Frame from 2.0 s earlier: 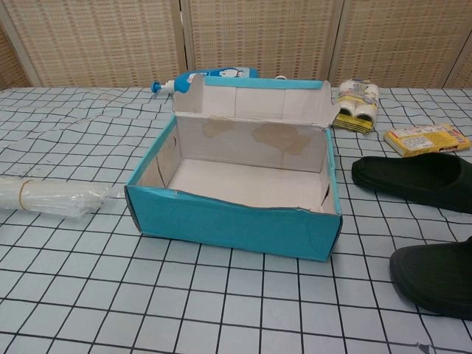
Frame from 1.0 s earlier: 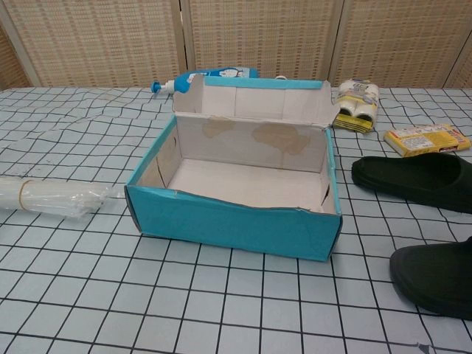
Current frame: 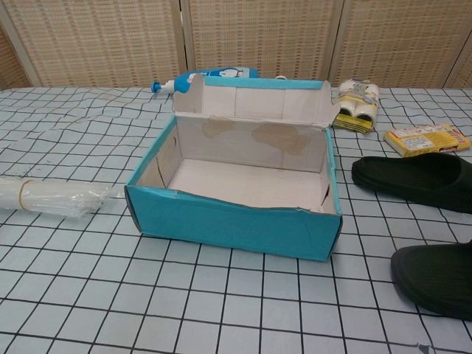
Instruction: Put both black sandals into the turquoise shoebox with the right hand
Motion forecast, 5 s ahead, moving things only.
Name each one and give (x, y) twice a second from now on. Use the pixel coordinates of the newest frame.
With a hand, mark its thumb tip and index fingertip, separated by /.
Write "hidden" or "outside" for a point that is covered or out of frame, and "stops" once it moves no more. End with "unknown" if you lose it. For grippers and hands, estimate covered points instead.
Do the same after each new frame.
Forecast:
black sandal: (440, 280) (442, 275) (435, 246) (413, 190) (296, 170) (227, 159) (257, 176) (255, 190) (264, 193) (274, 198) (273, 199)
turquoise shoebox: (238, 173) (238, 173) (238, 173) (238, 173) (238, 173) (238, 173) (245, 174) (246, 176) (260, 176) (265, 177) (265, 177)
right robot hand: outside outside outside outside (355, 187)/(322, 128) (275, 173)/(257, 120) (279, 184)/(269, 141) (284, 204)/(265, 162) (301, 206)/(274, 162) (294, 170)/(270, 92) (400, 159)/(365, 83)

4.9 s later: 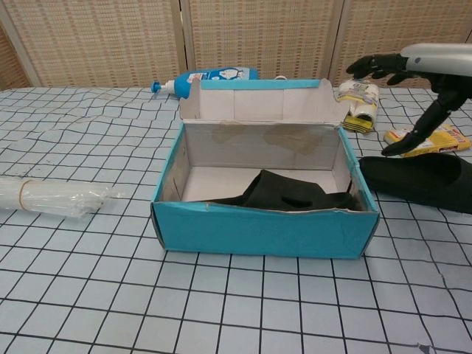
black sandal: (273, 199) (273, 199) (273, 199) (273, 199) (273, 199) (273, 199) (273, 199) (273, 199) (270, 202) (283, 208) (291, 209)
black sandal: (426, 181) (426, 181) (426, 181) (426, 179) (434, 133) (406, 85) (299, 97) (251, 128) (257, 153) (277, 170) (283, 167)
turquoise shoebox: (265, 177) (265, 177) (265, 177) (265, 177) (265, 177) (265, 177) (265, 177) (265, 177) (266, 177) (284, 178) (291, 178)
right robot hand: (382, 153)/(347, 71) (471, 184)/(437, 131) (464, 202)/(430, 142) (458, 206)/(433, 154) outside (431, 120)/(401, 38) (332, 136)/(305, 61) (276, 162)/(254, 96) (275, 184)/(254, 125) (290, 197)/(271, 145) (296, 195)/(274, 142)

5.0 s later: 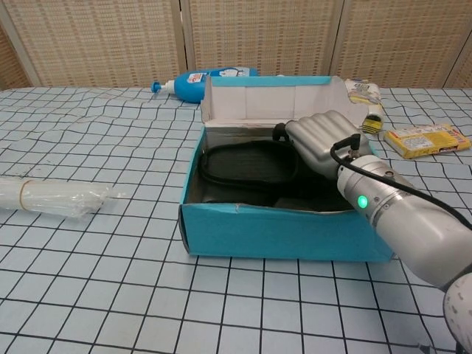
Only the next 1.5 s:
black sandal: (283, 167) (277, 156) stops
right robot hand: (296, 195)/(274, 142) (300, 175)/(271, 87) (299, 167)/(273, 101) (470, 151)/(445, 131)

